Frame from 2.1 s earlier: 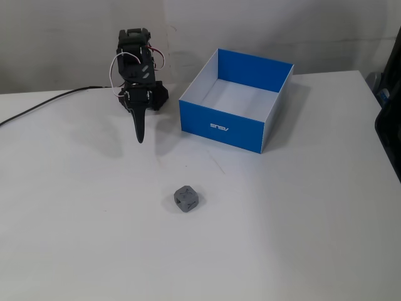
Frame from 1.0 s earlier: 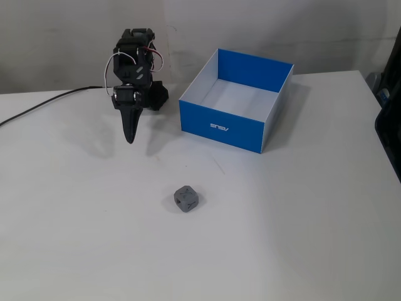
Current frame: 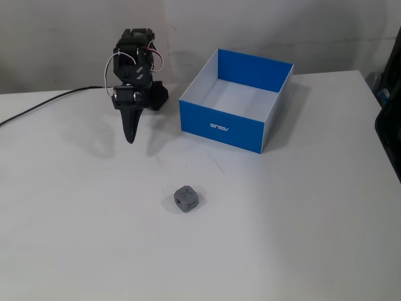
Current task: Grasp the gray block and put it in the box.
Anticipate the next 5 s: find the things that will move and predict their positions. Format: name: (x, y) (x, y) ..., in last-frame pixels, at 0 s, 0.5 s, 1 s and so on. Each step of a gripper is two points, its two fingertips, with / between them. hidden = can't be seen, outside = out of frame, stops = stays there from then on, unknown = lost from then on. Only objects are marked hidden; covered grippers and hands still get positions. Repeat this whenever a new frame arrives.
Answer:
black gripper: (131, 143)/(132, 141) (125, 143)/(126, 141) (113, 134)/(115, 132) (124, 134)/(127, 132) (136, 134)/(139, 132) (147, 134)/(151, 132) (153, 151)/(158, 149) (150, 184)/(174, 164) (163, 194)/(187, 172) (166, 201)/(188, 179) (172, 203)/(190, 183)

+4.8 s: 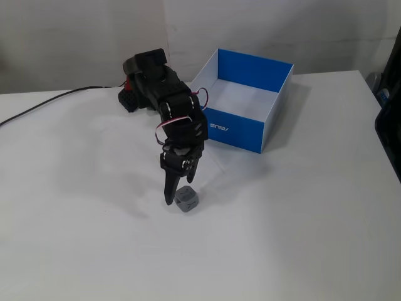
gray block: (186, 199) (187, 199) (190, 197) (189, 192) (187, 178) (194, 155) (215, 127) (228, 108) (239, 92) (239, 86) (235, 87)
black gripper: (169, 204)/(190, 182) (177, 201)/(190, 184) (177, 199)/(189, 184) (175, 194)/(187, 180) (173, 180)/(186, 166) (180, 157)/(191, 142) (205, 130)/(209, 117) (223, 112)/(220, 101) (238, 96)/(227, 87) (240, 91)/(226, 82) (239, 92)/(223, 82)

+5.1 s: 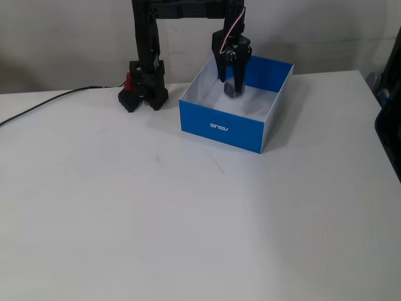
gray block: (234, 88) (237, 114) stops
black gripper: (239, 93)/(222, 82) (237, 95)/(222, 84) (229, 93)/(224, 89) (209, 104)/(208, 102) (183, 121)/(183, 118) (170, 129)/(170, 126) (156, 136)/(157, 134) (149, 142)/(151, 140) (153, 143)/(154, 141) (157, 144)/(157, 142) (160, 144)/(160, 142)

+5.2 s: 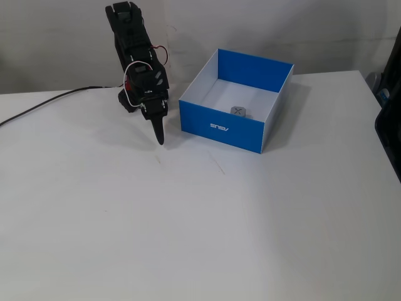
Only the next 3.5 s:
black gripper: (162, 144)/(161, 142) (162, 145)/(162, 144) (160, 142)/(160, 140) (154, 140)/(154, 138) (144, 142)/(144, 140) (140, 142)/(141, 140) stops

